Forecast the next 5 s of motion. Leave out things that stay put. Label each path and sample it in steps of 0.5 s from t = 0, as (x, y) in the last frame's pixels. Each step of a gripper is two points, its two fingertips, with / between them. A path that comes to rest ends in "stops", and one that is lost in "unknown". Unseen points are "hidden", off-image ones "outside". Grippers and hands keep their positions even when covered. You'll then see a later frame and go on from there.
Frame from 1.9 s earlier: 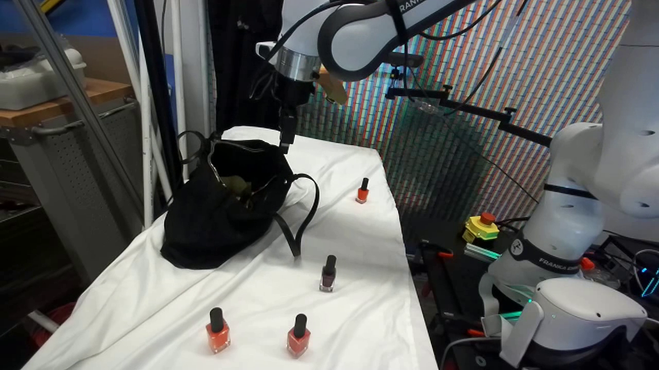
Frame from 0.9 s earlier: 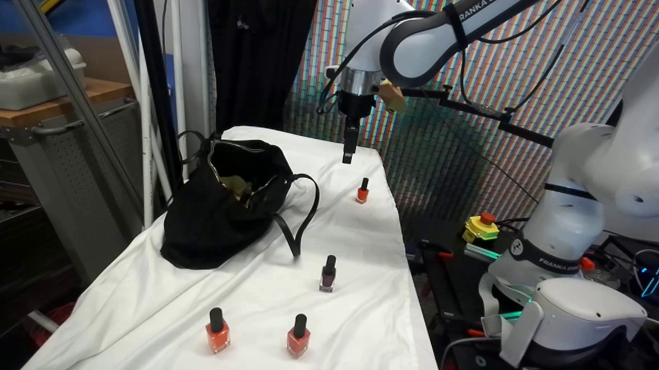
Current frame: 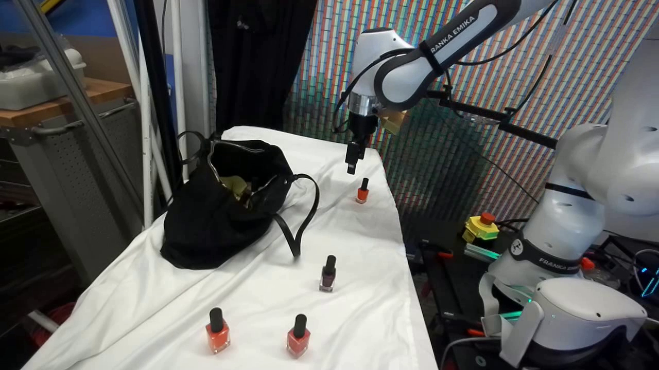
gripper: (360, 158)/(352, 173) (359, 169)/(349, 183) (360, 174)/(348, 187) (359, 182)/(347, 195) (359, 185)/(347, 197) (359, 185)/(347, 197) (358, 184)/(347, 195) (360, 183)/(349, 195) (365, 183)/(355, 196) stops

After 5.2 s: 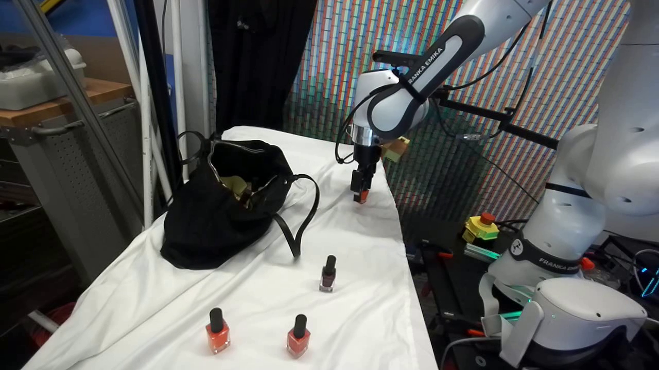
red nail polish bottle: (362, 191) (362, 191) (362, 191) (364, 191) (362, 190) (350, 179) (320, 168) (289, 156) (259, 158) (240, 166) hidden
gripper: (367, 188)/(358, 201) (367, 190)/(359, 203) (366, 192)/(359, 203) (364, 197)/(361, 202) (364, 196)/(360, 202) (350, 183)/(348, 190) (322, 165)/(320, 173) (286, 152)/(284, 161) (257, 158)/(254, 167) (232, 173)/(228, 182) (231, 165)/(221, 184)

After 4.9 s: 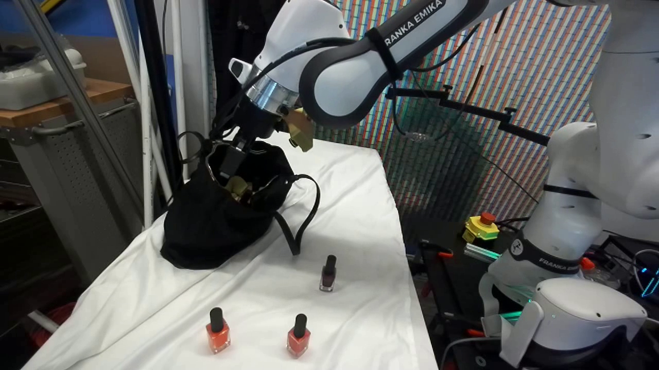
gripper: (229, 167)/(220, 184) (245, 157)/(236, 180) (272, 152)/(264, 175) (302, 159)/(293, 182) (328, 174)/(322, 199) (351, 189)/(350, 216) (356, 201)/(352, 228) (356, 217)/(345, 243) (345, 223)/(329, 250) (338, 228)/(317, 254) (332, 239)/(304, 260)

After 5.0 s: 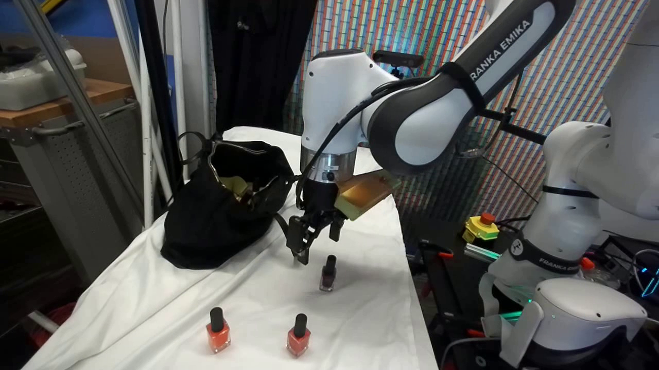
gripper: (332, 239)/(304, 260) (333, 242)/(300, 259) (337, 248)/(300, 263) (341, 256)/(303, 267) (348, 262)/(309, 272) (344, 264)/(303, 271) (343, 265)/(300, 269) (345, 270)/(303, 274) stops

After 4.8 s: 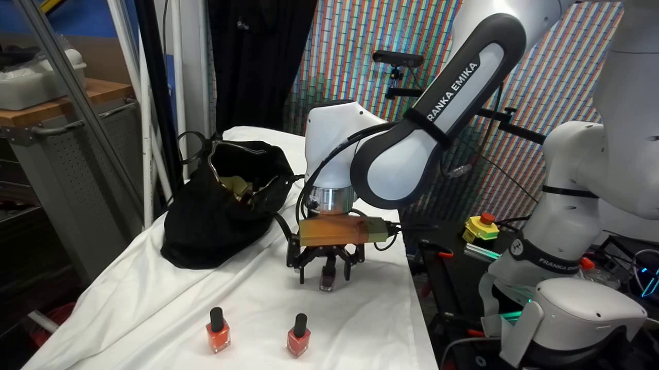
dark purple nail polish bottle: (328, 273) (328, 273) (328, 273) (328, 273) (328, 273) (328, 273) (329, 273) (333, 267) (340, 251) (346, 228) (335, 180)
gripper: (345, 277)/(304, 280) (343, 273)/(302, 276) (346, 274)/(303, 277) (351, 276)/(308, 280) (355, 277)/(313, 281) (355, 278)/(313, 282) (352, 281)/(314, 284) (342, 284)/(324, 285) (345, 281)/(327, 284) (354, 239)/(337, 243) (345, 187)/(330, 190)

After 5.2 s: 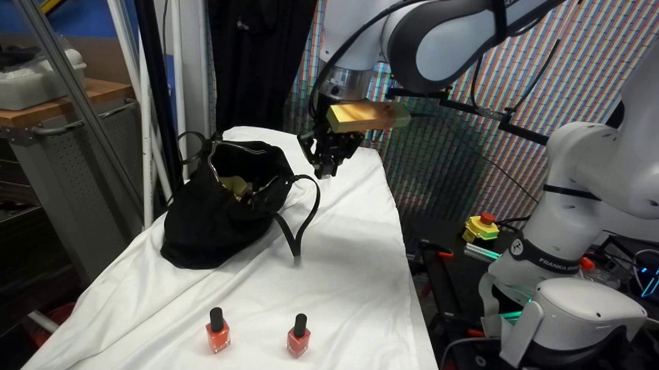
dark purple nail polish bottle: (326, 162) (278, 153) hidden hidden hidden hidden hidden hidden hidden hidden hidden
gripper: (331, 172)/(315, 174) (283, 161)/(268, 164) (256, 165)/(240, 168) (257, 161)/(223, 168) (267, 163)/(229, 173) (315, 169)/(281, 182) (373, 187)/(342, 205) (402, 217)/(374, 240) (381, 238)/(352, 262) (337, 247)/(305, 272) (309, 254)/(274, 283)

